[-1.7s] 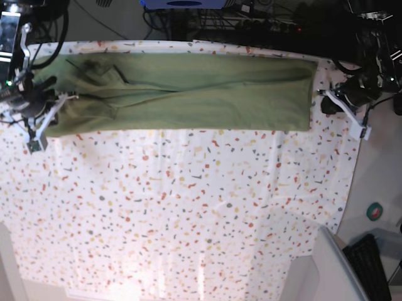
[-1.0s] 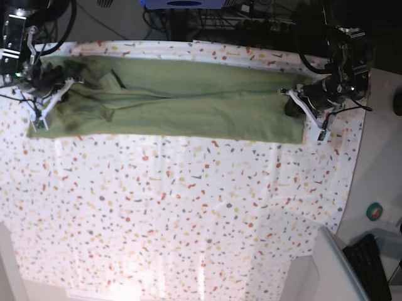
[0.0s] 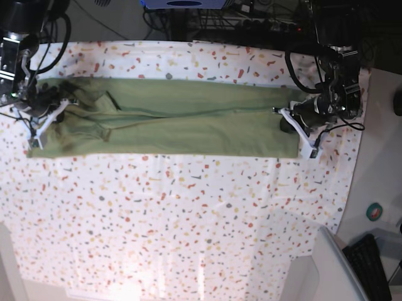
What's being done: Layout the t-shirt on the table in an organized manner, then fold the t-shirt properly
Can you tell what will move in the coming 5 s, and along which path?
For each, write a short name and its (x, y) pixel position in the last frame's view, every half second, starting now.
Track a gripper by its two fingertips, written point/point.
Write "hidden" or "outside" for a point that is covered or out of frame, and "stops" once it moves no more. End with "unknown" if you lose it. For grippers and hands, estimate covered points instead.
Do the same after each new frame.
green t-shirt: (164, 117) (164, 117) (164, 117) (164, 117) (165, 117) (167, 119) (157, 121) (144, 120) (136, 120) (133, 119) (133, 118)
robot's left gripper: (284, 128)/(283, 128) (298, 142)/(297, 141) (336, 128)/(310, 129) (315, 121)/(287, 123) (298, 126)/(282, 126) (296, 133)/(295, 133) (270, 135)/(268, 134) (221, 133)/(219, 132) (209, 139)/(207, 138) (191, 137)/(189, 136) (179, 129)/(177, 127)
robot's right gripper: (59, 121)/(59, 121) (53, 132)/(53, 132) (43, 135)/(43, 135) (44, 131)/(43, 131) (44, 131)/(44, 131) (44, 128)/(44, 128) (44, 128)/(44, 128) (44, 129)/(43, 129) (43, 130)/(43, 130) stops

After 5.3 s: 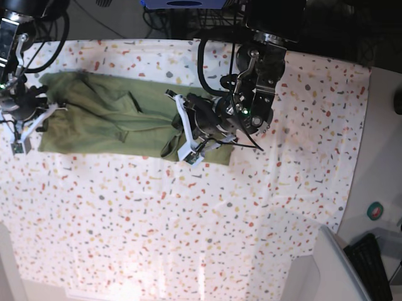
robot's left gripper: (177, 126)/(175, 124) (177, 125)/(175, 124) (177, 130)/(175, 129) (174, 130)/(172, 129) (174, 130)/(172, 129) (169, 127)/(155, 116) (184, 155)/(174, 147) (339, 120)/(339, 120) (347, 107)/(347, 107) (343, 103)/(343, 103) (344, 104)/(343, 104)
robot's right gripper: (43, 133)/(43, 133) (43, 133)/(43, 133) (43, 133)/(43, 133) (43, 133)/(43, 133) (43, 133)/(43, 133) (43, 133)/(43, 133) (46, 132)/(46, 132) (142, 155)/(123, 160) (161, 153)/(141, 157) (154, 148)/(153, 149) (149, 155)/(149, 155)

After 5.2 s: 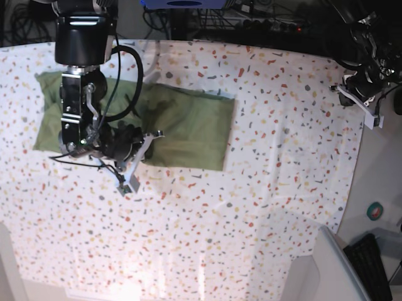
green t-shirt: (133, 122) (133, 122) (133, 122) (133, 122) (133, 122) (133, 122) (134, 122) (135, 122) (136, 116) (147, 114) (150, 114)
robot's left gripper: (343, 103)/(343, 103) (339, 100)/(339, 100) (330, 104)/(330, 104) (291, 124)/(290, 124) (219, 142)/(219, 142) (231, 120)/(230, 120) (215, 124)/(215, 124) (228, 114)/(228, 114) (225, 95)/(225, 95) (249, 109)/(249, 109) (278, 115)/(277, 115)
robot's right gripper: (149, 158)/(148, 158) (149, 149)/(148, 150) (134, 143)/(128, 144) (172, 121)/(172, 121) (167, 111)/(166, 112) (159, 111)/(159, 112) (159, 112)/(159, 112) (158, 126)/(157, 126) (73, 155)/(52, 154) (52, 143)/(36, 138) (52, 129)/(39, 122)

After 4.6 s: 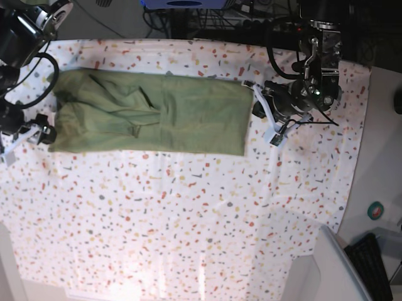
green t-shirt: (150, 114) (150, 114) (150, 114) (149, 114) (144, 113) (133, 115) (133, 118) (144, 120) (154, 120) (160, 120) (164, 120)
robot's left gripper: (255, 113)/(254, 113) (278, 112)/(278, 112) (272, 114)/(272, 114) (251, 113)/(250, 113) (240, 110)/(240, 110) (217, 102)/(217, 102) (206, 102)/(205, 102) (206, 113)/(206, 112) stops
robot's right gripper: (51, 144)/(36, 138) (56, 126)/(43, 118) (67, 125)/(55, 117) (79, 124)/(67, 116) (81, 123)/(68, 116) (65, 124)/(63, 123) (61, 144)/(58, 143) (99, 151)/(96, 151) (144, 142)/(141, 143) (170, 136)/(167, 137) (177, 134)/(174, 135)

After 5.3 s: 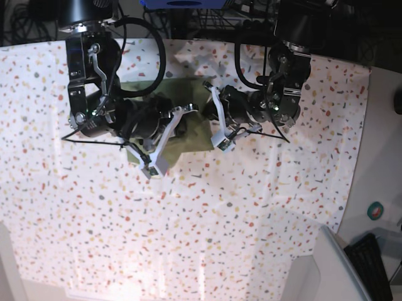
robot's left gripper: (209, 114)/(209, 114) (224, 109)/(223, 109) (234, 106)/(234, 106) (307, 105)/(306, 105) (310, 107)/(310, 107) (350, 88)/(350, 88) (316, 98)/(316, 98) (234, 131)/(234, 131) (239, 100)/(238, 99) (233, 82)/(212, 65) (208, 72)/(190, 55)
robot's right gripper: (183, 134)/(180, 134) (184, 132)/(181, 132) (184, 136)/(181, 137) (191, 136)/(188, 136) (228, 126)/(209, 133) (182, 149)/(181, 149) (155, 131)/(154, 132) (159, 108)/(159, 108) (130, 132)/(129, 132) (101, 143)/(101, 143) (101, 143)/(100, 143)

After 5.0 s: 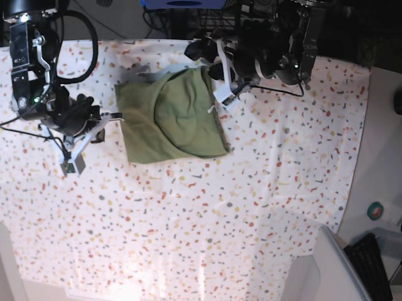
green t-shirt: (171, 118) (171, 117) (175, 117) (178, 116) (180, 115) (183, 114) (185, 114) (185, 114) (182, 116) (190, 113) (196, 110)
robot's left gripper: (208, 72)/(190, 55) (207, 65)/(206, 64) (224, 69)/(223, 68) (225, 69)/(224, 68) (247, 70)/(237, 64) (272, 92)/(245, 76) (247, 111)/(221, 100) (234, 105)/(211, 96) (218, 107)/(195, 98) (215, 103)/(213, 101) (221, 126)/(220, 123)
robot's right gripper: (101, 143)/(100, 143) (111, 133)/(110, 133) (141, 126)/(141, 127) (141, 126)/(140, 126) (141, 125)/(141, 126) (143, 129)/(143, 129) (146, 136)/(146, 136) (141, 138)/(140, 138) (139, 133)/(139, 133) (105, 146)/(105, 146) (69, 145)/(68, 144)

